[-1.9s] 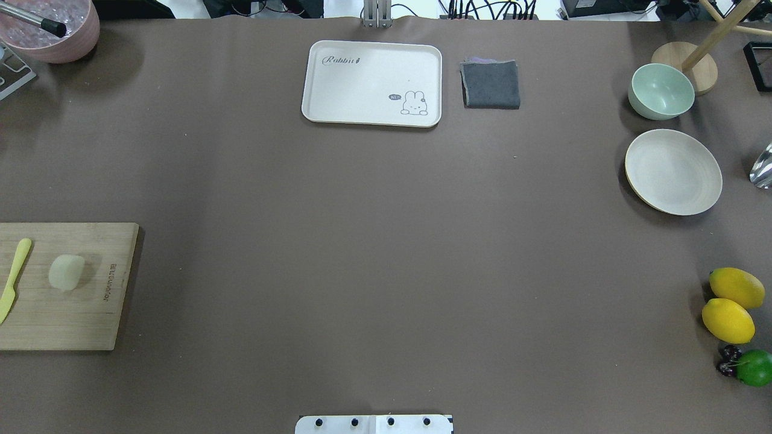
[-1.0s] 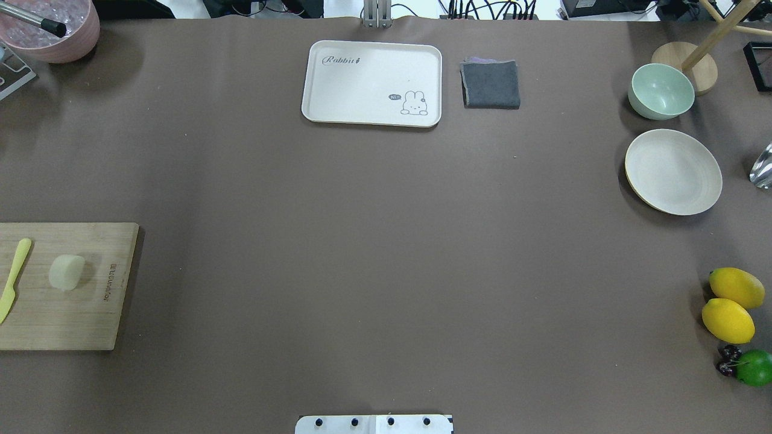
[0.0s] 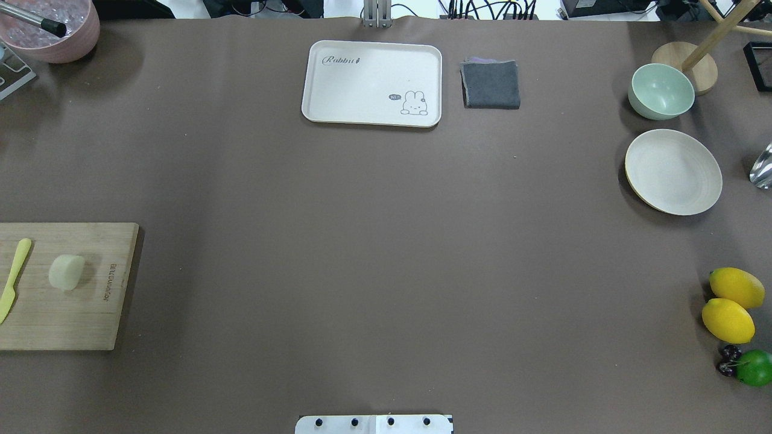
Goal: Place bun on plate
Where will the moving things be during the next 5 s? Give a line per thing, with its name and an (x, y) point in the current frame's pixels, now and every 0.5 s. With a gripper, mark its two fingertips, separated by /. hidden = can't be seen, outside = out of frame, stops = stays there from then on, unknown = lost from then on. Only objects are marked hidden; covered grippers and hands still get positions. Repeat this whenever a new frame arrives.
round white plate: (673, 172) (673, 172) (673, 172) (673, 172) (673, 172) (673, 172) (673, 172) (674, 174) (669, 176) (576, 186) (483, 196)
robot's right gripper: outside outside outside outside (739, 169)/outside (718, 173)/(751, 177) (701, 185)/(731, 188) (702, 193)/(726, 195) (709, 196)/(717, 197) (696, 183)/(699, 184) (580, 169)/(582, 170)

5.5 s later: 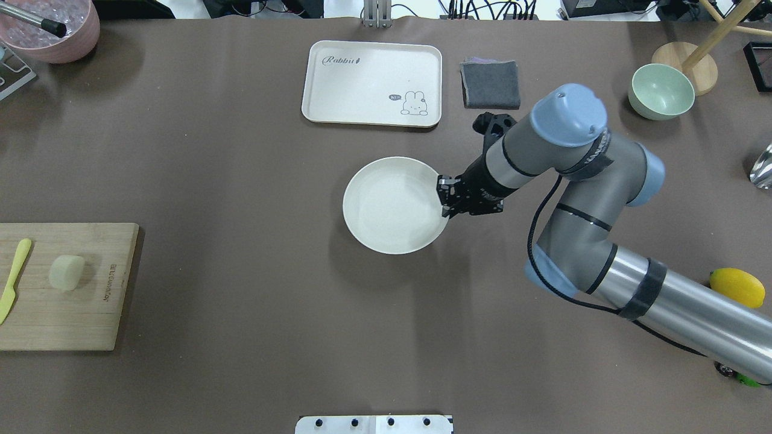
round white plate: (396, 205) (358, 236) (358, 248) stops
pale steamed bun: (66, 272) (66, 272) (66, 272) (66, 272) (73, 267) (87, 256) (166, 232) (282, 230) (349, 250) (357, 258) (357, 260)
robot's left gripper: outside outside/(24, 180) (23, 235)/(67, 227) (49, 262)/(92, 258) (61, 277)/(89, 275) (80, 271)/(94, 271) (166, 235)/(179, 232) (280, 230)/(295, 226) (343, 259)/(359, 257) (349, 264)/(364, 261) (345, 264)/(373, 259)
robot's right gripper: (446, 213)/(448, 214) (403, 245)/(406, 245) (397, 248)/(409, 251) (390, 232)/(432, 244) (394, 222)/(436, 235) (393, 212)/(435, 227) (442, 175)/(483, 194) (540, 145)/(579, 161) (602, 157)/(640, 168) (608, 160)/(646, 170) (608, 160)/(646, 170)

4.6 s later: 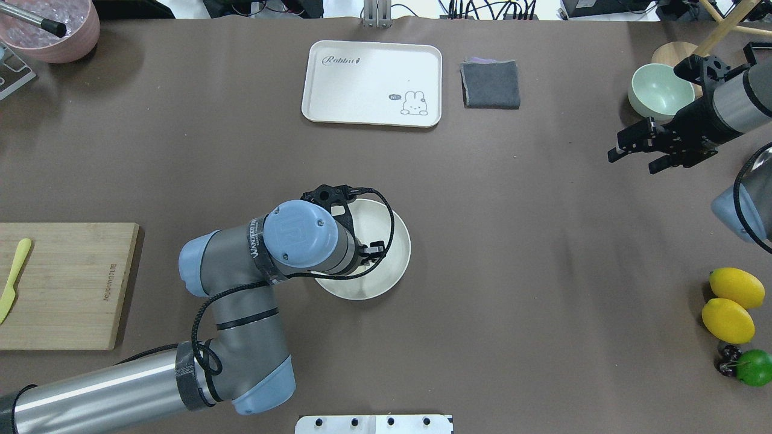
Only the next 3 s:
robot's left gripper: (349, 264)/(366, 261) (345, 262)/(374, 257) (291, 217)/(337, 211) (139, 149)/(188, 159) outside outside outside
robot's right gripper: (608, 160)/(646, 170) (608, 159)/(646, 170) (617, 153)/(655, 164) (687, 150)/(726, 156) (768, 152)/outside outside outside

